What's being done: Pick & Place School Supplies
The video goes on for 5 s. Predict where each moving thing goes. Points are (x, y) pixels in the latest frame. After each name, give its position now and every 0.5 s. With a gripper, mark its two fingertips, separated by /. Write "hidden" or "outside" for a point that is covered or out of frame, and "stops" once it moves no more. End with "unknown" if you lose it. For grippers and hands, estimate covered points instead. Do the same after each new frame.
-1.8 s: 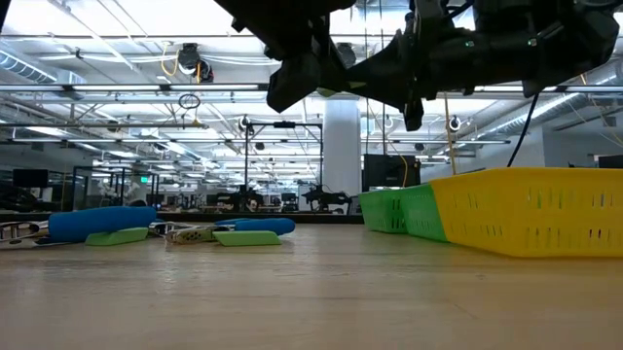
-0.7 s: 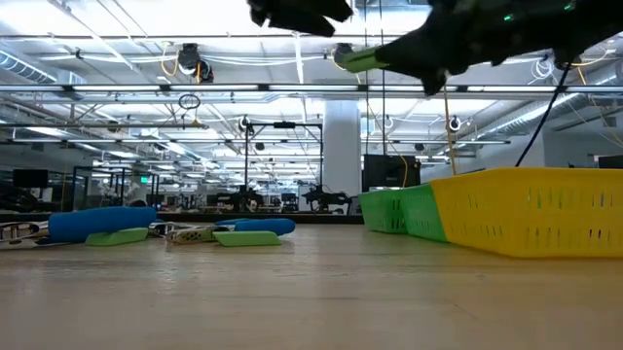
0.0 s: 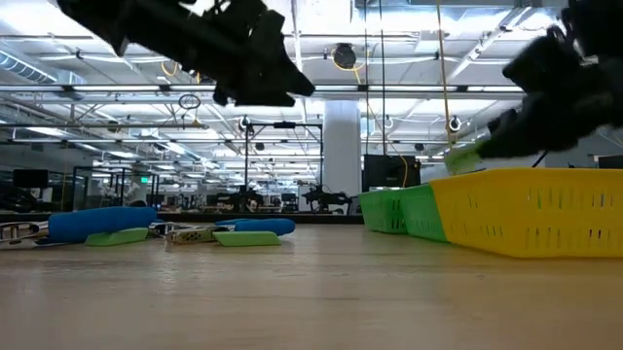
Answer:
blue-handled can opener: (78, 227) (78, 227) (78, 227) (78, 227) (78, 227) (77, 227) (74, 227) (72, 226) (72, 225) (125, 149) (255, 62)
robot's left gripper: (295, 99)/(313, 88) (300, 102)/(317, 86) (300, 101)/(317, 86) (302, 102)/(318, 87) (288, 106)/(294, 90) (170, 172)/(176, 166) (86, 218)/(80, 222) (67, 244)/(53, 256) (69, 246)/(66, 249) (142, 169)/(140, 168) (287, 66)/(286, 63)
robot's right gripper: (467, 172)/(465, 173) (478, 180)/(475, 181) (477, 181)/(472, 182) (478, 179)/(470, 181) (475, 167)/(466, 170) (475, 166)/(466, 170) (475, 166)/(466, 170) (475, 167)/(466, 170) (475, 167)/(466, 170) (474, 167)/(467, 170) (471, 157)/(464, 161)

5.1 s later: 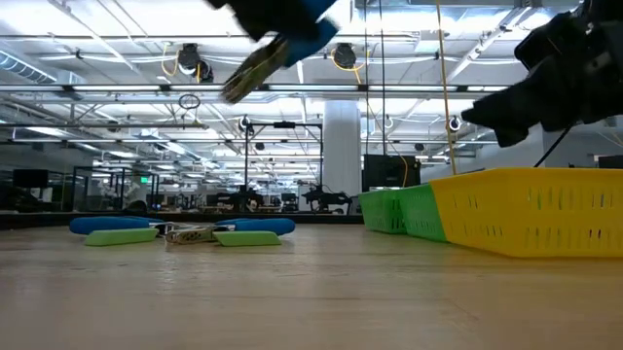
blue-handled can opener: (284, 45) (333, 2) (331, 13) (334, 28) (343, 29) (366, 28) (423, 64) (489, 110) (555, 156) (557, 222) (557, 222)
robot's left gripper: (316, 37)/(315, 32) outside outside outside outside (361, 17)/outside (328, 25)/(324, 0) (335, 41)/(337, 24) (338, 37)/(340, 25) (334, 44)/(336, 30) (228, 157)/(230, 154)
robot's right gripper: (469, 144)/(461, 150) (455, 67)/(437, 87) (385, 19)/(368, 49) (358, 6)/(346, 37) (350, 29)/(346, 42) (356, 33)/(354, 37) (451, 24)/(446, 29) (499, 117)/(494, 118) (505, 156)/(493, 158) (507, 90)/(480, 104) (508, 38)/(482, 57)

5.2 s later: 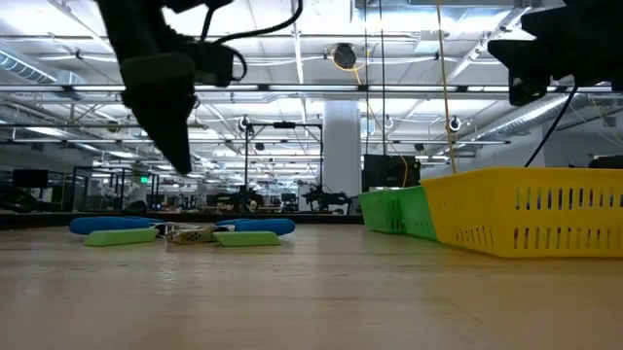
blue-handled can opener: (134, 227) (134, 227) (135, 227) (169, 200) (282, 99) hidden (364, 12) (358, 38) (354, 56) (354, 55) (354, 49)
robot's left gripper: (186, 172)/(187, 172) (96, 233)/(99, 240) (104, 241)/(102, 246) (148, 216)/(148, 217) (297, 81)/(297, 79) outside outside (352, 70)/(353, 67) (351, 74)/(352, 72) (351, 73)/(352, 71) (349, 78)/(355, 61)
robot's right gripper: (508, 55)/(483, 73) (517, 52)/(488, 72) (517, 61)/(488, 79) (516, 54)/(488, 73) (515, 55)/(487, 74) outside/(441, 13) outside (380, 6)/(372, 27) (369, 40)/(366, 51) (370, 38)/(367, 43) (370, 30)/(368, 35)

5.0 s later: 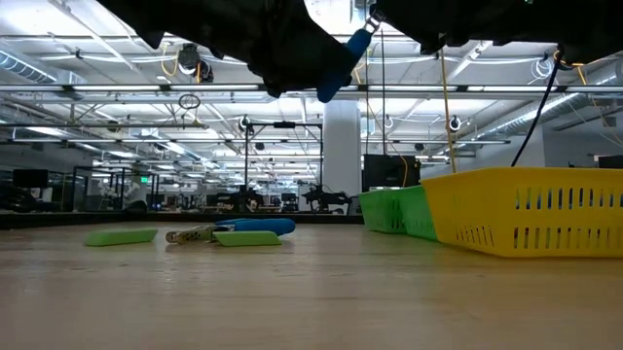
blue-handled can opener: (354, 49) (392, 43) (470, 61) (519, 104) (524, 145) (516, 172) (525, 186) (534, 199) stops
robot's left gripper: (349, 78)/(355, 61) (326, 65)/(330, 39) (308, 76)/(311, 52) (306, 80)/(312, 57) (306, 80)/(313, 58) (306, 79)/(314, 57) (306, 80)/(314, 58) (306, 80)/(314, 58) (309, 73)/(317, 52) (313, 65)/(321, 42) (281, 114)/(292, 98)
robot's right gripper: (370, 30)/(368, 35) (393, 17)/(389, 22) outside (534, 66)/(520, 73) (531, 104)/(518, 108) (521, 133)/(509, 135) (534, 128)/(500, 138) (527, 29)/(496, 51) (546, 4)/(508, 33) (546, 13)/(507, 41) (545, 22)/(508, 47)

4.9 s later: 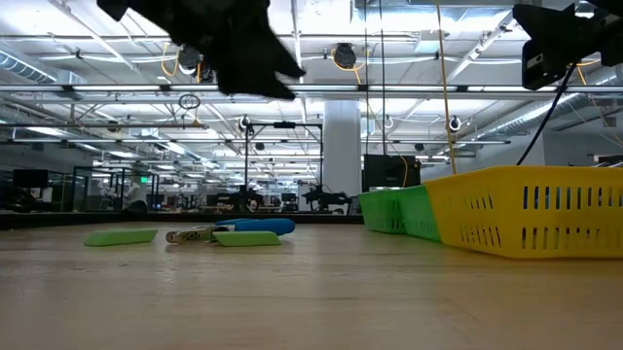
blue-handled can opener: (233, 230) (233, 230) (233, 230) (233, 230) (240, 221) (272, 173) (305, 125) (324, 99) (344, 72) (355, 56) (355, 55)
robot's left gripper: (297, 93)/(307, 73) (233, 160)/(246, 148) (198, 227)/(212, 228) (184, 251)/(194, 263) (186, 256)/(193, 261) (207, 213)/(210, 215) (283, 143)/(287, 139) (316, 103)/(320, 97) (335, 84)/(338, 77) stops
robot's right gripper: (545, 15)/(508, 42) (544, 32)/(507, 56) (544, 37)/(508, 60) (543, 40)/(508, 62) (543, 41)/(508, 63) (543, 43)/(508, 65) (542, 45)/(507, 66) (487, 104)/(472, 115) (421, 95)/(415, 109) (369, 72)/(364, 90) (356, 69)/(351, 82)

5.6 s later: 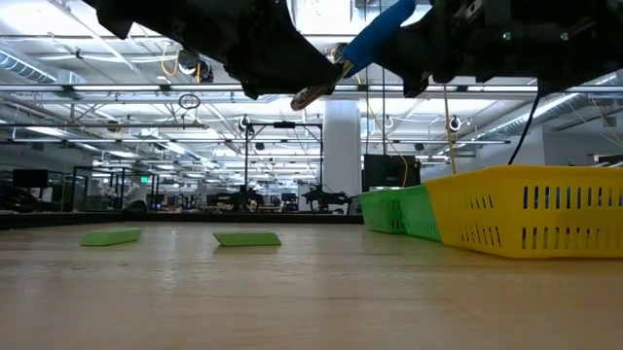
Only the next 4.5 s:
blue-handled can opener: (355, 53) (429, 69) (503, 85) (563, 104) (564, 138) (564, 165) stops
robot's left gripper: (333, 87)/(338, 77) (330, 92)/(339, 74) (330, 94)/(339, 76) (329, 95)/(339, 75) (329, 96)/(340, 78) (327, 101)/(337, 83) (326, 102)/(337, 84) (326, 104)/(336, 87) (328, 108)/(340, 92) (249, 192)/(260, 182)
robot's right gripper: (358, 70)/(356, 73) (424, 41)/(420, 44) (515, 44)/(508, 47) (530, 109)/(523, 111) (516, 144)/(509, 145) (527, 129)/(495, 138) (534, 39)/(497, 61) (534, 37)/(497, 61) (532, 37)/(497, 61) (532, 49)/(498, 73)

